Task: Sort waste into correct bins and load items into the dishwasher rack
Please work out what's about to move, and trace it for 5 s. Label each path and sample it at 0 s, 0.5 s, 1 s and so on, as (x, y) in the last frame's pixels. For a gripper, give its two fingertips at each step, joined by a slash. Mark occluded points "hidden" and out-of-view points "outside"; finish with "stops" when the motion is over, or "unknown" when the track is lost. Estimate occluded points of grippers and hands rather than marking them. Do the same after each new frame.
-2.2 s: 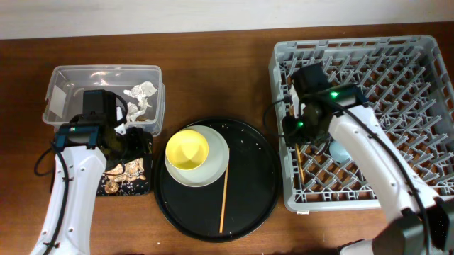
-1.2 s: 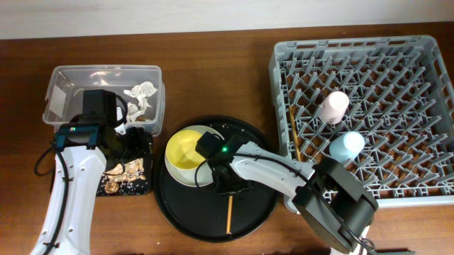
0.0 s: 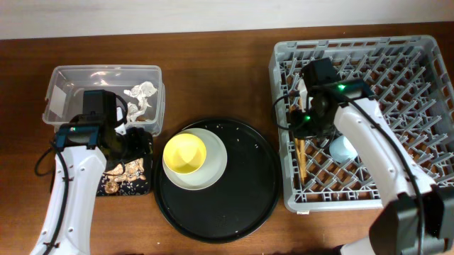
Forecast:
yellow bowl: (184, 153) (184, 153) (184, 153) hidden hidden hidden hidden (362, 62) hidden hidden hidden
robot's left gripper: (123, 159)/(148, 148) (123, 159)/(148, 148) (99, 171)/(126, 154) (99, 171)/(126, 154) (100, 170)/(126, 153) (99, 166)/(126, 149) stops
robot's right gripper: (300, 133)/(306, 132) (279, 113)/(305, 109) (208, 139)/(229, 132) (214, 160)/(214, 160) (297, 68)/(297, 68) (394, 49)/(394, 49) (376, 62)/(376, 62) (371, 63)/(371, 63) (360, 67)/(361, 67) (325, 74)/(355, 74) (265, 109)/(300, 106)

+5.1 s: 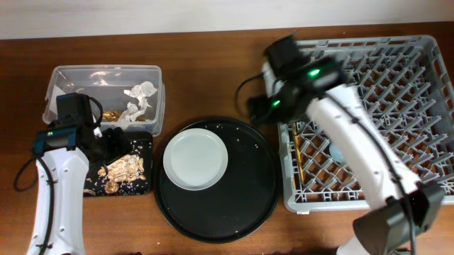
pale grey plate: (195, 159) (195, 159) (205, 158) (215, 158) (223, 158) hidden hidden (302, 103) stops
robot's left gripper: (99, 166)/(127, 148) (100, 167)/(128, 149) (100, 168)/(128, 150) (100, 168)/(128, 150) (100, 168)/(128, 150) (100, 168)/(128, 150) (100, 168)/(128, 150) (101, 168)/(131, 149) (138, 166)/(174, 161) (131, 180)/(168, 179) (126, 182)/(165, 183)
robot's right gripper: (249, 122)/(282, 116) (216, 160)/(238, 155) (229, 167)/(237, 167) (241, 169)/(241, 169) (263, 135)/(263, 135) (351, 91)/(351, 91) (318, 105)/(324, 106) (289, 107)/(329, 110) (294, 135)/(331, 131) (307, 163)/(345, 156) (313, 177)/(352, 171)

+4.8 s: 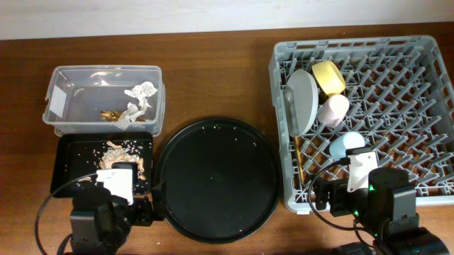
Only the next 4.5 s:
robot's left gripper: (126, 182)/(165, 183) (126, 183)/(165, 183) (126, 183)/(165, 183) (126, 183)/(165, 184) (126, 183)/(165, 184) (126, 183)/(165, 184) (129, 165)/(167, 168) (129, 161)/(167, 165) stops
robot's right gripper: (313, 177)/(351, 171) (314, 177)/(353, 171) (328, 167)/(368, 167) (318, 154)/(354, 152) stops

